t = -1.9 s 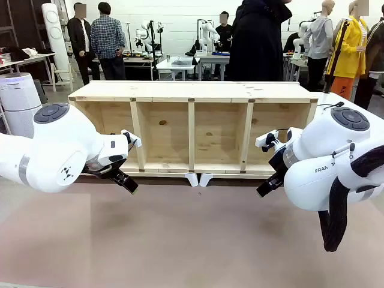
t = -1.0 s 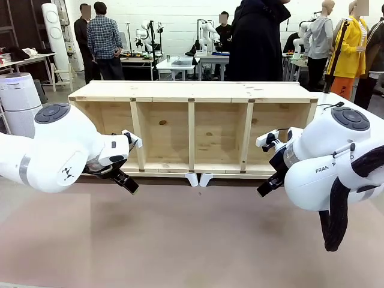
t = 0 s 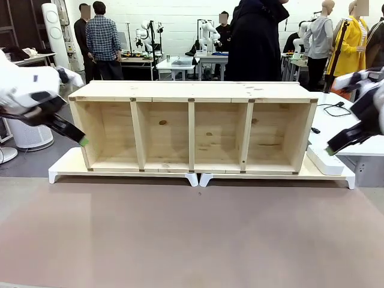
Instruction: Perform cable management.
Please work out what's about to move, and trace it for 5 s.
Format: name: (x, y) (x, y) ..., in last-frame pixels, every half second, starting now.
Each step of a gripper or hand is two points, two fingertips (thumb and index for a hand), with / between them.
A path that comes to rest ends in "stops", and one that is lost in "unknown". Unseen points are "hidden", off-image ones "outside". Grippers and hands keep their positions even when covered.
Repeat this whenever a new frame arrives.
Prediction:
black power cable with plug: (328, 113) (328, 113) (328, 113) (328, 113) (328, 113) (328, 113) (320, 107) (276, 67) hidden hidden hidden
hand on the right: outside outside outside outside outside (325, 109)/(330, 107) (327, 82)/(329, 85) (273, 67)/(278, 70) outside outside outside
robot's left gripper: (86, 144)/(65, 131) (37, 125)/(12, 111) (20, 130)/outside stops
robot's right gripper: (355, 143)/(327, 153) outside/(383, 136) outside stops

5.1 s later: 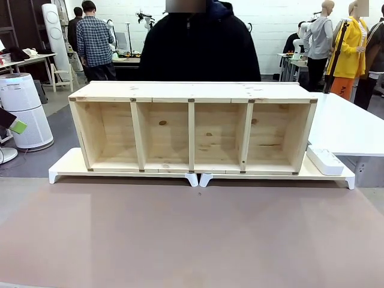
black power cable with plug: hidden hidden (152, 179) (154, 183) (153, 193) (161, 205) (153, 206) (145, 206) stops
robot's right gripper: outside outside outside outside outside outside outside outside outside (347, 123)/(318, 140) (261, 137)/(237, 153)

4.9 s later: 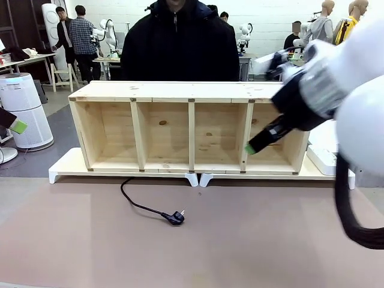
robot's right gripper: (276, 133)/(251, 150) (225, 149)/(204, 166) (207, 157)/(187, 174) (198, 166)/(178, 181) (199, 166)/(179, 181) (199, 166)/(179, 181) (193, 178)/(175, 194) (181, 184)/(166, 202) (172, 191)/(160, 210) (170, 200)/(158, 217) (171, 205)/(159, 223)

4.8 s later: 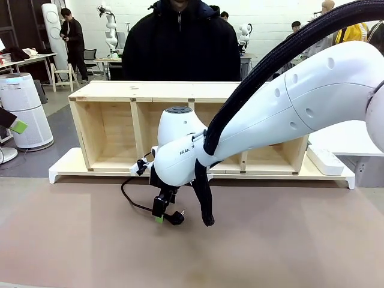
black power cable with plug: (144, 206) (144, 206) (144, 206) (145, 206) (145, 206) (147, 208) (148, 210) (152, 214) (167, 223) (185, 217) (203, 212)
robot's right gripper: (171, 203)/(159, 221) (171, 206)/(160, 223) (170, 211)/(163, 222) (167, 218)/(166, 219) (168, 216)/(166, 219) (168, 217)/(166, 219) (168, 217)/(166, 219) (175, 226)/(173, 229) (199, 242)/(197, 246) (228, 239)/(224, 241) (245, 235)/(240, 236)

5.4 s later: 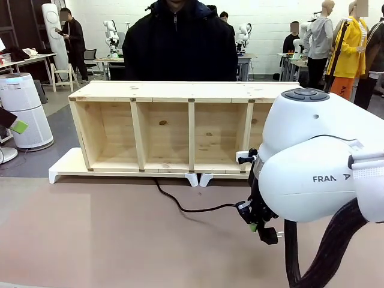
black power cable with plug: (214, 208) (230, 203) (249, 200) (267, 196) (279, 191) (283, 183) (287, 176) (290, 168) (289, 165) (283, 169) (278, 172)
robot's right gripper: (259, 228)/(253, 229) (259, 228)/(254, 230) (277, 229)/(272, 229) (327, 217)/(321, 216) (383, 214)/(376, 212) outside/(383, 189) (379, 169)/(373, 167) outside (364, 142)/(359, 141) (347, 130)/(342, 129) (335, 126)/(330, 126)

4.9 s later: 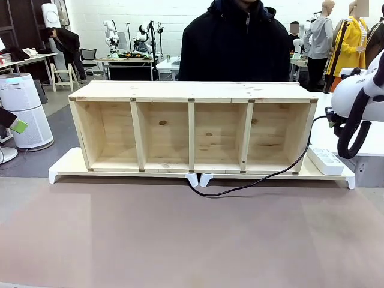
black power cable with plug: (278, 172) (278, 172) (278, 172) (278, 172) (278, 172) (277, 172) (279, 171) (280, 169) (282, 169) (285, 172) (286, 172)
hand on the right: outside outside (322, 114)/(318, 121) (326, 116)/(323, 122) (326, 116)/(324, 122) (325, 117)/(323, 123) (334, 119)/(332, 125) (343, 121)/(340, 127) (353, 123)/(350, 129) (363, 125)/(362, 132) (368, 125)/(370, 133)
robot's right gripper: (336, 126)/(332, 126) (337, 126)/(332, 126) (337, 126)/(332, 126) (337, 126)/(332, 126) (340, 126)/(330, 125) (346, 125)/(323, 124) stops

